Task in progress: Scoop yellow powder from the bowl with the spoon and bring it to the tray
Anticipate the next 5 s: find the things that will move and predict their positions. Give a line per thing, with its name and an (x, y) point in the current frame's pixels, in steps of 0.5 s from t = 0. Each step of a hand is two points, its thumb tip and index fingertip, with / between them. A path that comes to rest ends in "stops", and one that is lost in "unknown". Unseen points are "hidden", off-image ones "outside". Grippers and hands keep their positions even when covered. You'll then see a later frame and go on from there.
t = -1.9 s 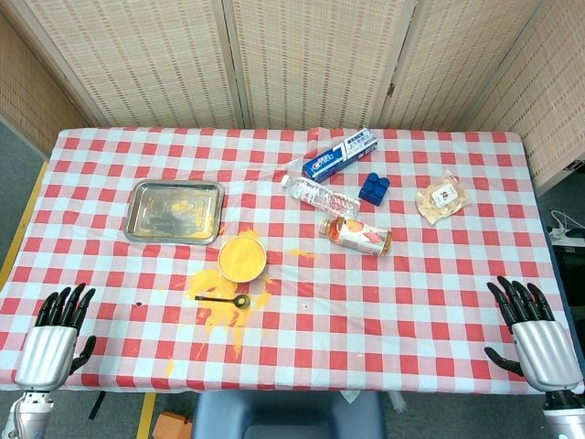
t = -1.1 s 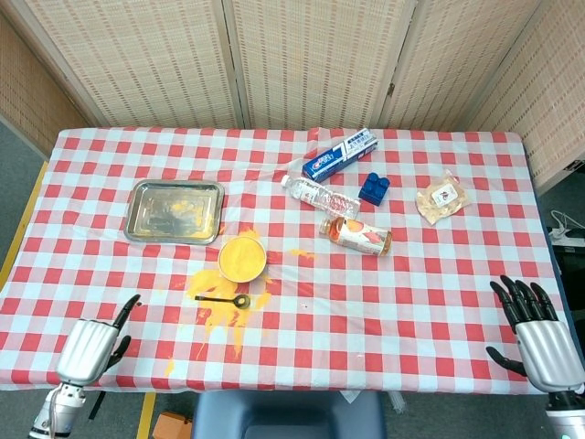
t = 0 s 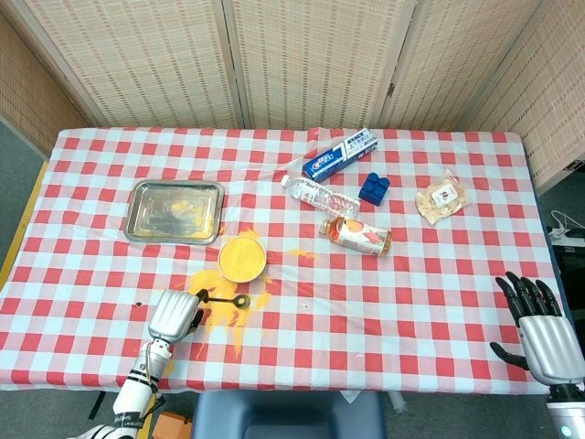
small dark metal spoon: (225, 300) (225, 300) (225, 300) (225, 303) (225, 303) (225, 303) (223, 304) (219, 305) (213, 297) (223, 255) (223, 252)
left robot hand: (202, 311)/(207, 300) (219, 309)/(223, 299) (221, 305)/(225, 295) (222, 306)/(224, 298) (223, 307)/(226, 298) (223, 307)/(226, 299) (220, 308)/(223, 299) (218, 306)/(219, 297) (211, 300)/(213, 291) (220, 257)/(222, 246) (223, 254)/(226, 241)

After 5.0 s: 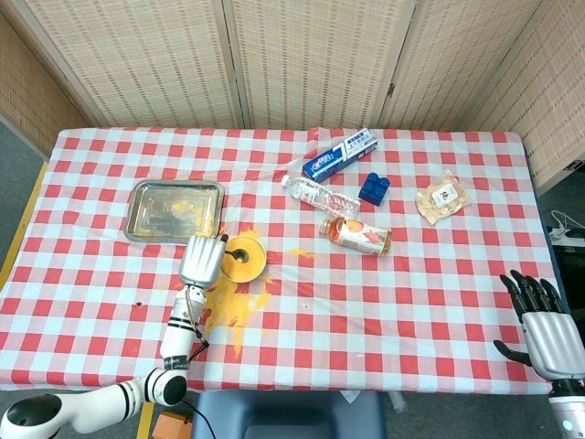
small dark metal spoon: (223, 252) (224, 256) (224, 259) (228, 265) (239, 275) stops
left robot hand: (223, 254)/(226, 241) (221, 257)/(224, 244) (217, 260)/(220, 249) (218, 268)/(219, 260) (231, 283)/(232, 275) (238, 295)/(238, 285) (245, 299)/(244, 289) (248, 303)/(251, 288) (247, 313)/(253, 295) (250, 309)/(254, 294) (250, 308)/(254, 294)
right robot hand: (495, 341)/(501, 275) (495, 341)/(501, 275) (495, 342)/(501, 276) (492, 345)/(498, 278) (490, 349)/(493, 283) (489, 352)/(492, 285) stops

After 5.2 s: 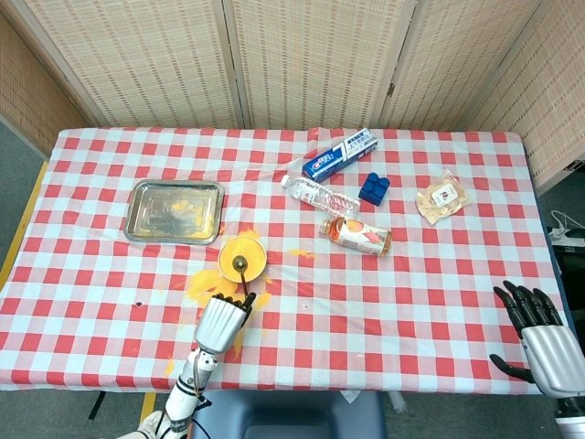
small dark metal spoon: (242, 278) (242, 278) (242, 278) (243, 277) (244, 279) (246, 277) (249, 269) (237, 267) (231, 269) (225, 260) (226, 263)
left robot hand: (250, 308)/(254, 294) (249, 304)/(251, 292) (248, 300)/(250, 291) (248, 301)/(250, 291) (248, 301)/(250, 291) (248, 294)/(249, 285) (248, 283)/(246, 275) (239, 272)/(237, 266) (235, 271)/(234, 265) (228, 261)/(225, 255) (229, 265)/(228, 259)

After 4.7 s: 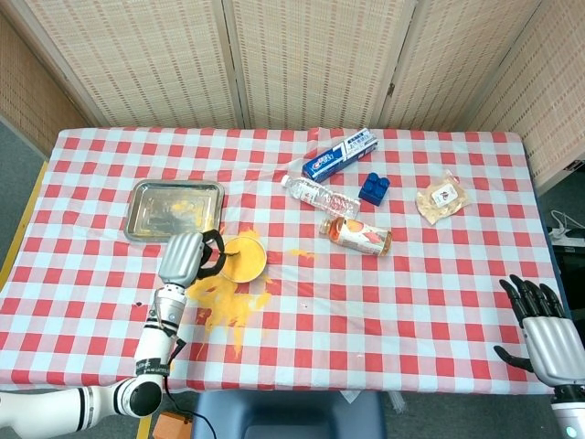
small dark metal spoon: (222, 253) (229, 269) (227, 265) (225, 256) (223, 252) (225, 256) (229, 268) (231, 259) (232, 258) (232, 263) (234, 270)
left robot hand: (224, 255)/(222, 250) (233, 271)/(231, 266) (229, 268)/(226, 262) (226, 259)/(224, 253) (225, 256)/(223, 250) (226, 260)/(224, 254) (228, 272)/(227, 265) (229, 263)/(228, 258) (230, 263)/(228, 258) (230, 269)/(229, 263) (232, 275)/(230, 269)

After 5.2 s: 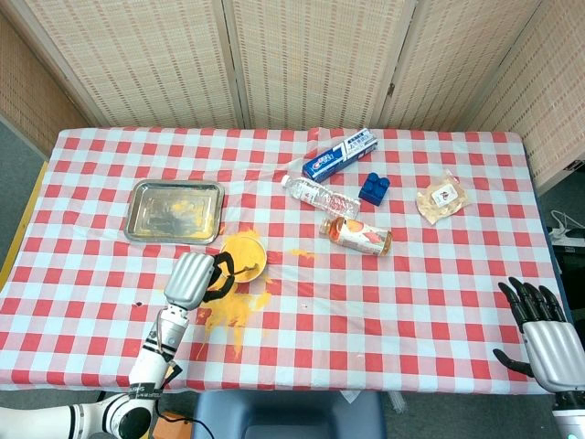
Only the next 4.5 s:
small dark metal spoon: (236, 273) (232, 272) (221, 259) (225, 260) (227, 259) (221, 250) (214, 236) (193, 213) (175, 202) (173, 213)
left robot hand: (233, 276)/(231, 271) (227, 275)/(225, 270) (215, 261)/(213, 255) (219, 263)/(218, 257) (218, 263)/(215, 258) (206, 254)/(204, 249) (199, 240)/(197, 235) (180, 216)/(178, 211) (166, 204)/(165, 198) (167, 204)/(158, 173)

